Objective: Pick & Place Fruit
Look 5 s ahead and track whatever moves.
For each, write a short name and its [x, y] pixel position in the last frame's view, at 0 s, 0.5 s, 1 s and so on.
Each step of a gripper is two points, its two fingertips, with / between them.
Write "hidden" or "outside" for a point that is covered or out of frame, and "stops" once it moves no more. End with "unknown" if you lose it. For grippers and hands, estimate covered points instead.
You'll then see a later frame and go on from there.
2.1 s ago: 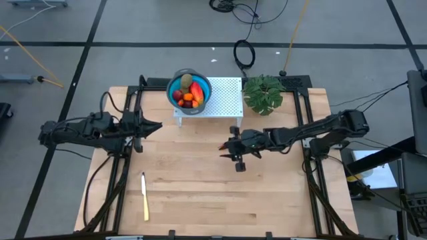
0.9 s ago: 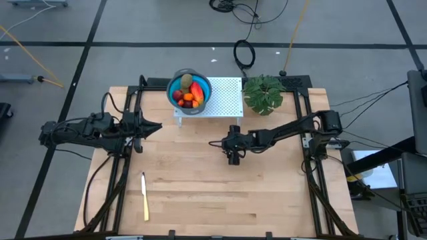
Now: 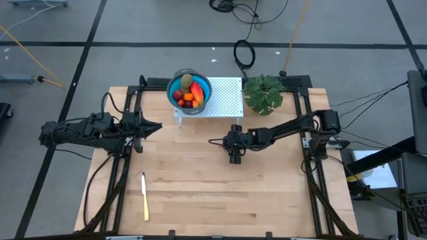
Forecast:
small red strawberry: hidden [223, 147] [217, 151] [211, 141] [212, 133] [213, 130] [213, 130] [213, 131] [213, 131] [213, 133] [213, 124]
robot's left gripper: [163, 126]/[163, 126] [163, 125]/[163, 126] [163, 125]/[163, 126] [169, 127]/[169, 127] [179, 125]/[179, 127] [193, 121]/[192, 132] [208, 120]/[208, 134] [214, 121]/[214, 135] [214, 128]/[214, 133] [214, 130]/[214, 131] [213, 123]/[213, 123]
robot's right gripper: [225, 150]/[226, 143] [225, 148]/[225, 144] [217, 154]/[217, 150] [209, 145]/[208, 141] [212, 134]/[211, 129] [213, 132]/[212, 128] [213, 133]/[212, 128] [212, 133]/[211, 129] [212, 134]/[211, 129] [211, 134]/[209, 126] [210, 144]/[209, 134]

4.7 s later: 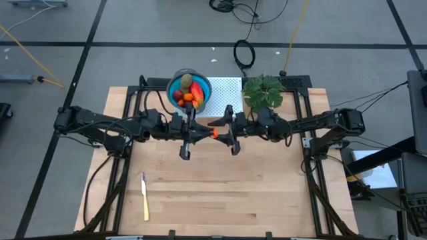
small red strawberry: [213, 133] [212, 117] [204, 101] [194, 97] [191, 97] [190, 98] [190, 98] [194, 97] stops
robot's left gripper: [214, 131]/[214, 132] [214, 115]/[214, 116] [207, 99]/[207, 99] [202, 89]/[202, 90] [201, 89]/[202, 89] [199, 92]/[200, 93] [198, 90]/[200, 93] [192, 88]/[195, 94] [175, 129]/[177, 132] [163, 156]/[167, 158] [144, 178]/[150, 179]
robot's right gripper: [209, 135]/[208, 125] [212, 149]/[211, 141] [212, 153]/[212, 152] [219, 152]/[219, 151] [240, 142]/[240, 142] [246, 137]/[246, 137] stops

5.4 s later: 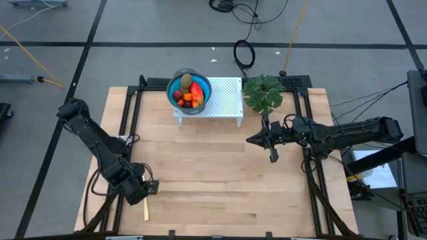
knife with yellow handle: [145, 197] [145, 197] [145, 197] [147, 195] [159, 190] [174, 180] [199, 160] [218, 134] [224, 112] [224, 104] [223, 101]
robot's left gripper: [141, 193]/[146, 194] [142, 198]/[147, 199] [142, 202]/[147, 203] [145, 202]/[150, 203] [154, 198]/[156, 198] [174, 187]/[175, 187] [200, 169]/[201, 169] [221, 140]/[222, 141] [225, 117]/[226, 118] [225, 107]/[226, 108] [224, 105]/[226, 106]
robot's right gripper: [246, 140]/[246, 140] [246, 140]/[246, 140] [246, 140]/[246, 140] [246, 140]/[246, 140] [246, 141]/[246, 141] [252, 153]/[252, 153] [253, 167]/[253, 167] [243, 169]/[241, 162] [236, 138]/[238, 127] [224, 122]/[229, 112] [222, 117]/[227, 109]

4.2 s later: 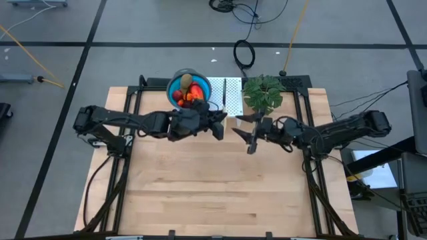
knife with yellow handle: [224, 105] [224, 102] [223, 100] [223, 97] [222, 99] [222, 101] [223, 99] [224, 96] stops
robot's left gripper: [225, 111]/[226, 112] [225, 106]/[226, 108] [224, 105]/[226, 106] [224, 103]/[226, 104] [223, 103]/[225, 104] [223, 103]/[225, 104] [222, 99]/[225, 102] [209, 97]/[215, 102] [200, 105]/[204, 109] [195, 109]/[198, 112] [179, 108]/[181, 111]
robot's right gripper: [233, 128]/[236, 117] [222, 118]/[228, 109] [222, 116]/[227, 109] [221, 114]/[224, 109] [221, 112]/[222, 109] [221, 112]/[222, 110] [222, 111]/[223, 110] [224, 106]/[224, 105] [224, 108]/[225, 108] [223, 107]/[224, 106] [221, 107]/[222, 107]

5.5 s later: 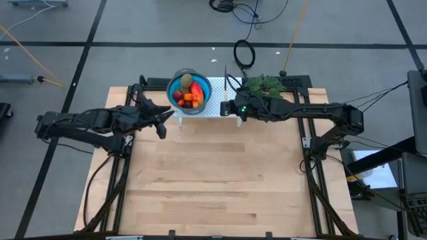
knife with yellow handle: [225, 91] [223, 94] [225, 91] [223, 94] [220, 97] [218, 100] [217, 101] stops
robot's left gripper: [172, 107]/[174, 110] [174, 108]/[176, 112] [174, 109]/[176, 113] [174, 109]/[176, 113] [174, 109]/[176, 113] [174, 109]/[176, 113] [174, 109]/[176, 112] [174, 109]/[176, 112] [175, 109]/[177, 113] [182, 113]/[184, 116] [183, 113]/[185, 116]
robot's right gripper: [225, 104]/[226, 104] [222, 109]/[224, 109] [224, 105]/[225, 105] [221, 106]/[223, 106] [221, 105]/[223, 105] [222, 105]/[224, 105] [222, 105]/[224, 106] [219, 104]/[222, 104] [217, 111]/[217, 111] [223, 115]/[223, 115] [219, 121]/[219, 121]

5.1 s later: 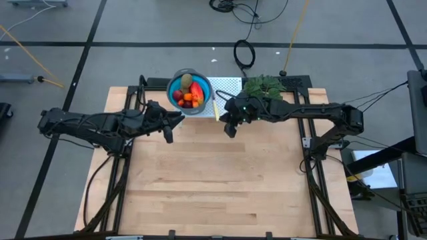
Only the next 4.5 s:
robot's right gripper: [219, 120]/[220, 119] [216, 119]/[219, 113] [219, 117]/[223, 113] [212, 117]/[215, 114] [214, 115]/[217, 110] stops

